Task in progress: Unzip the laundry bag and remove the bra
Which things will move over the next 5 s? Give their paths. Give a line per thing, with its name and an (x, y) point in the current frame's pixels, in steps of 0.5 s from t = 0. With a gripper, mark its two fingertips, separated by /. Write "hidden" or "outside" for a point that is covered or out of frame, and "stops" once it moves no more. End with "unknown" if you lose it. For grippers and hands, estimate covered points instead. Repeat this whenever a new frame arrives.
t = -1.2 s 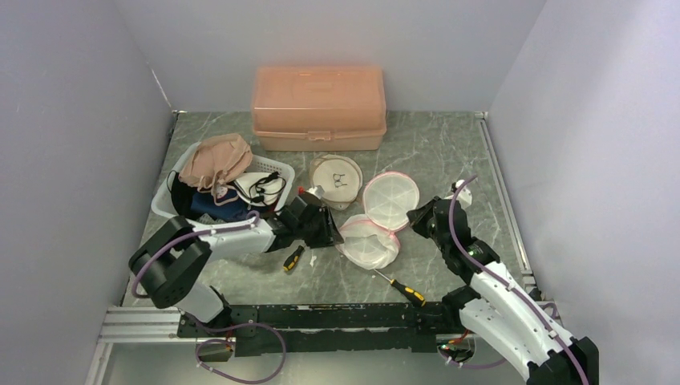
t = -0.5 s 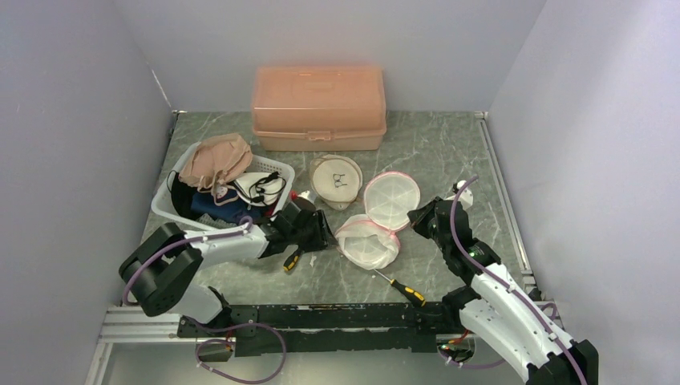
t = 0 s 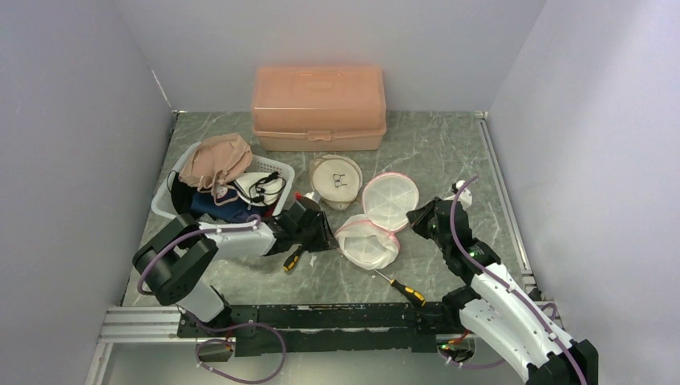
white mesh laundry bag with pink trim: (378, 220) (379, 219) (385, 203) (383, 195) (371, 213) (353, 236) (349, 246) (348, 248) (348, 249) (349, 247) (349, 242)
robot's left gripper: (331, 246)/(338, 245) (337, 240)/(337, 240) (338, 204)/(338, 204) (329, 226)/(329, 226) (322, 249)/(322, 249) (328, 238)/(328, 238) (323, 238)/(325, 237) (299, 227)/(325, 220) (318, 226)/(337, 207) (338, 228)/(358, 207) (355, 219)/(355, 219)
robot's right gripper: (410, 213)/(411, 213) (412, 212)/(413, 212) (425, 181)/(425, 181) (422, 194)/(422, 194) (402, 203)/(403, 203) (389, 226)/(390, 226) (374, 239)/(375, 239) (375, 239)/(375, 239) (375, 239)/(376, 239) (375, 239)/(376, 239) (368, 243)/(379, 239)

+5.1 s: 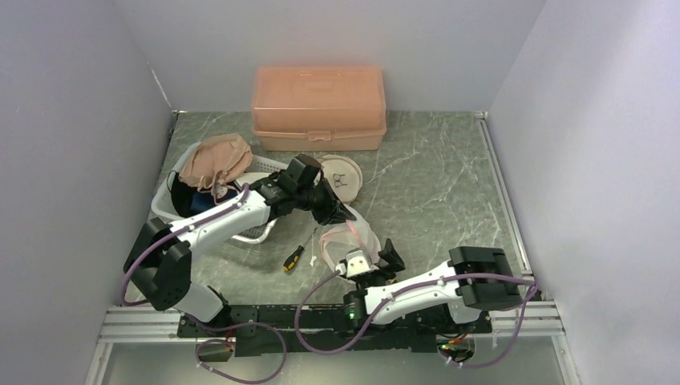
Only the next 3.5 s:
white mesh laundry bag with pink trim: (350, 240) (347, 240) (347, 246) (350, 254) stops
robot's left gripper: (354, 218)/(354, 218) (350, 214)/(350, 214) (341, 229)/(341, 229) (335, 251)/(335, 251) (318, 257)/(335, 253) (312, 239)/(328, 240) (345, 254)/(350, 255) (315, 226)/(340, 230)
robot's right gripper: (359, 247)/(387, 237) (342, 241)/(376, 227) (369, 182)/(402, 181) (373, 232)/(393, 237) (373, 235)/(392, 239) (374, 227)/(390, 229) (376, 227)/(392, 228) (390, 210)/(415, 213)

